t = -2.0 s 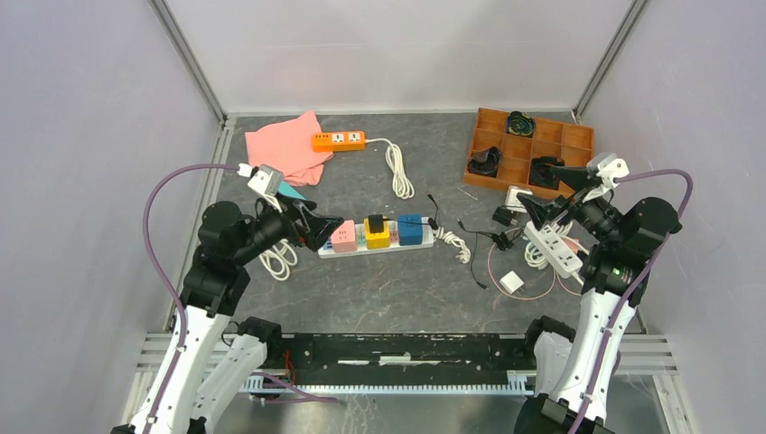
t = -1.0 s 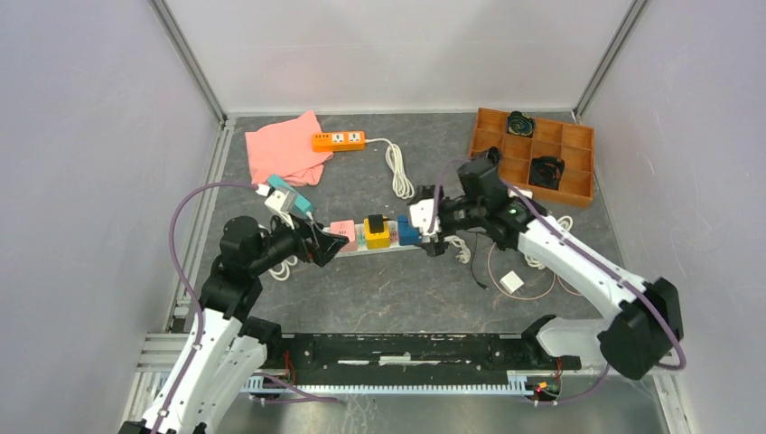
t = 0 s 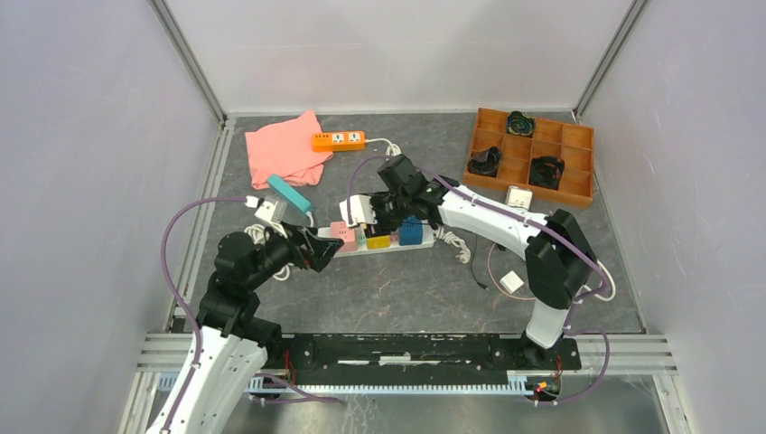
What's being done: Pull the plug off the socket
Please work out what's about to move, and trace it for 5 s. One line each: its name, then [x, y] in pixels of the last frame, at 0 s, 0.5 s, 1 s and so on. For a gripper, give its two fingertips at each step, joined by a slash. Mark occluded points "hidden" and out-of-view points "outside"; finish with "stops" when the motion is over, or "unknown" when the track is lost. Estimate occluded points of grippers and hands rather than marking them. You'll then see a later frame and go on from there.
white power strip with coloured sockets: [376, 239] [377, 240] [390, 246] [408, 260] [408, 250] [406, 255] stops
black plug adapter with cord: [376, 223] [378, 224] [401, 230] [417, 241] [422, 234] [421, 230] [422, 203] [442, 110] [432, 118] [434, 143] [436, 145]
pink cube adapter: [343, 236] [346, 240] [364, 242] [380, 255] [382, 244] [378, 249] [372, 257] stops
yellow cube adapter: [377, 234] [379, 236] [398, 241] [415, 251] [417, 243] [413, 247] [406, 252] stops
blue cube adapter: [409, 230] [412, 229] [432, 234] [447, 247] [451, 242] [446, 245] [439, 247] stops
robot's left gripper: [318, 229]/[341, 240] [320, 230]/[343, 240] [342, 228]/[361, 249] [350, 229]/[371, 255] [341, 251]/[355, 246] [338, 261]/[351, 248] [337, 259]/[350, 246] [327, 249]/[343, 241] stops
robot's right gripper: [373, 231]/[368, 212] [375, 229]/[373, 221] [397, 234]/[394, 225] [415, 246]/[412, 237] [419, 236]/[417, 227] [417, 233]/[415, 223] [425, 204]/[425, 193] [444, 106]/[449, 95] [428, 114]/[434, 109] [431, 148]/[447, 136] [432, 146]/[454, 122]

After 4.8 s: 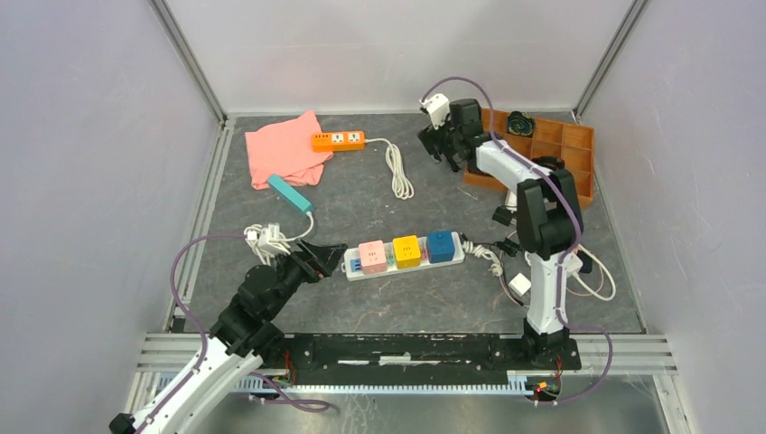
pink cube adapter: [372, 257] [372, 257] [372, 257] [372, 257] hidden hidden hidden [377, 253] [378, 254] [386, 241] [418, 195]
robot's left gripper: [328, 249]/[344, 244] [336, 250]/[354, 248] [344, 250]/[366, 249] [327, 248]/[346, 246] [323, 255]/[341, 251] [324, 261]/[342, 255] [337, 267]/[351, 259] [350, 267]/[360, 258] stops
robot's right gripper: [432, 151]/[455, 133] [435, 188]/[441, 149] [440, 262]/[429, 226] [385, 270]/[372, 235] [374, 270]/[365, 236] [372, 270]/[366, 247] [379, 264]/[372, 240] [382, 264]/[374, 240] [382, 265]/[374, 241] [389, 254]/[380, 229] [419, 207]/[419, 180]

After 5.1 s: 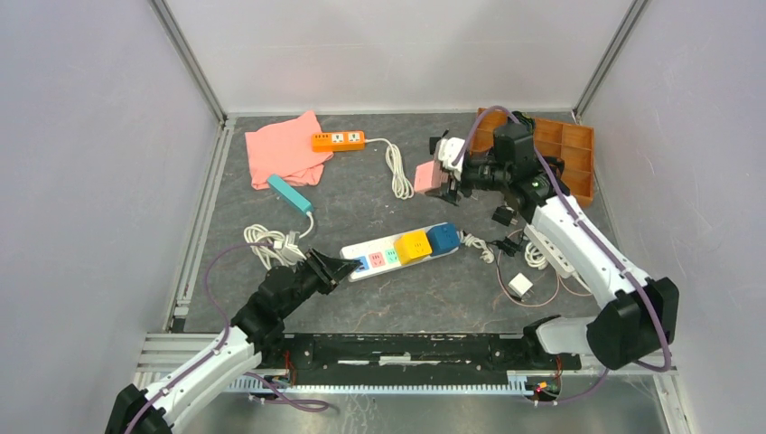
pink cube adapter: [430, 177] [434, 171] [440, 169] [446, 173] stops
robot's right gripper: [427, 190]/[432, 165] [429, 174]/[439, 157] [433, 173]/[444, 157] [431, 162]/[448, 136] [433, 190]/[442, 153] [438, 225]/[437, 184] [439, 243]/[434, 202] [425, 264]/[413, 227] [419, 266]/[406, 231] [417, 270]/[404, 238] [414, 263]/[405, 240]

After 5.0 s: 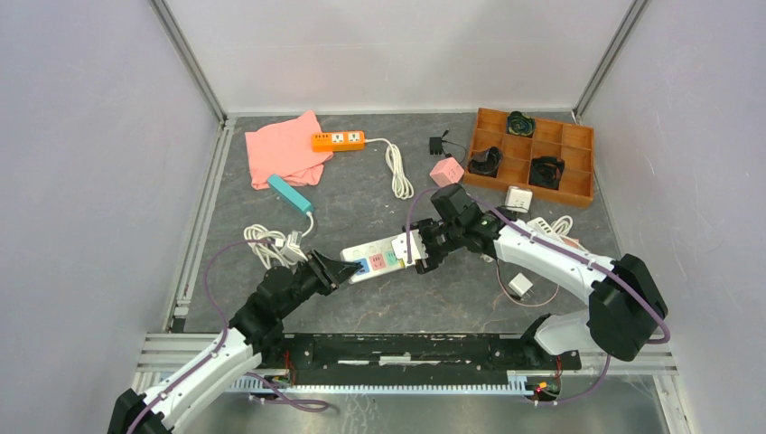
yellow cube adapter: [412, 249] [415, 243] [429, 222] [445, 197] [469, 182] [474, 196] [476, 200] [483, 201] stops
robot's right gripper: [414, 263]/[405, 240] [420, 252]/[412, 228] [431, 234]/[426, 208] [444, 207]/[446, 180] [467, 189]/[477, 168] [470, 203]/[480, 187] [471, 205]/[483, 189] [477, 190]/[496, 164] [469, 221]/[475, 183] [453, 255]/[446, 218] [445, 263]/[436, 228]

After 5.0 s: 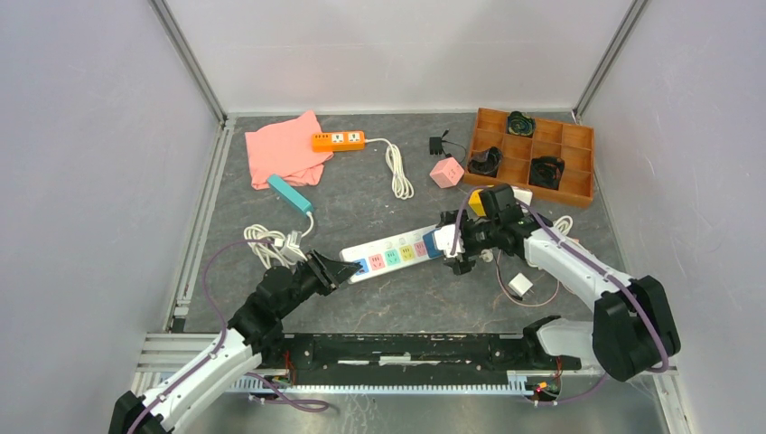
blue cube adapter: [439, 242] [439, 243] [442, 246] [444, 246] [443, 248] [445, 247] [450, 243] [454, 237] [457, 233] stops
robot's left gripper: [354, 267]/[358, 265] [354, 267]/[358, 265] [354, 268]/[359, 265] [355, 266]/[359, 264] [355, 268]/[359, 266] [355, 268]/[360, 265] [351, 263]/[356, 260] [350, 262]/[355, 259] [350, 262]/[355, 259] [352, 263]/[357, 260] [336, 276]/[351, 268]
robot's right gripper: [445, 263]/[436, 228] [442, 256]/[436, 230] [445, 256]/[439, 234] [449, 256]/[443, 232] [447, 259]/[441, 236] [448, 259]/[442, 236] [452, 254]/[445, 231] [456, 251]/[451, 227] [457, 247]/[453, 223] stops

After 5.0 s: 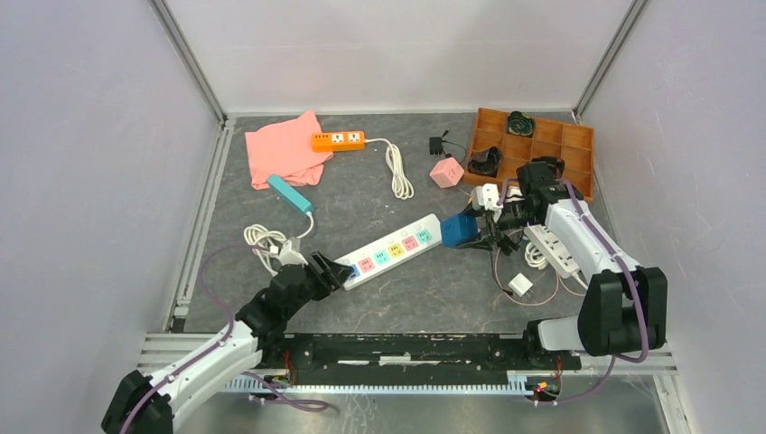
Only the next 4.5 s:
blue cube adapter: [458, 229] [460, 224] [462, 215] [414, 188] [376, 188] [359, 197] hidden [373, 204] stops
robot's left gripper: [335, 277]/[350, 268] [322, 273]/[341, 260] [314, 253]/[336, 242] [303, 223]/[334, 224] [291, 224]/[324, 228] [286, 225]/[319, 228] [285, 225]/[319, 228] [283, 225]/[317, 227] [283, 224]/[316, 227] [299, 224]/[329, 229]
robot's right gripper: [457, 244]/[454, 220] [457, 239]/[456, 215] [458, 229]/[459, 205] [418, 202]/[418, 177] [363, 201]/[363, 177] [358, 207]/[361, 186] [361, 211]/[365, 191] [352, 211]/[358, 181] [385, 200]/[390, 162] [475, 189]/[500, 157]

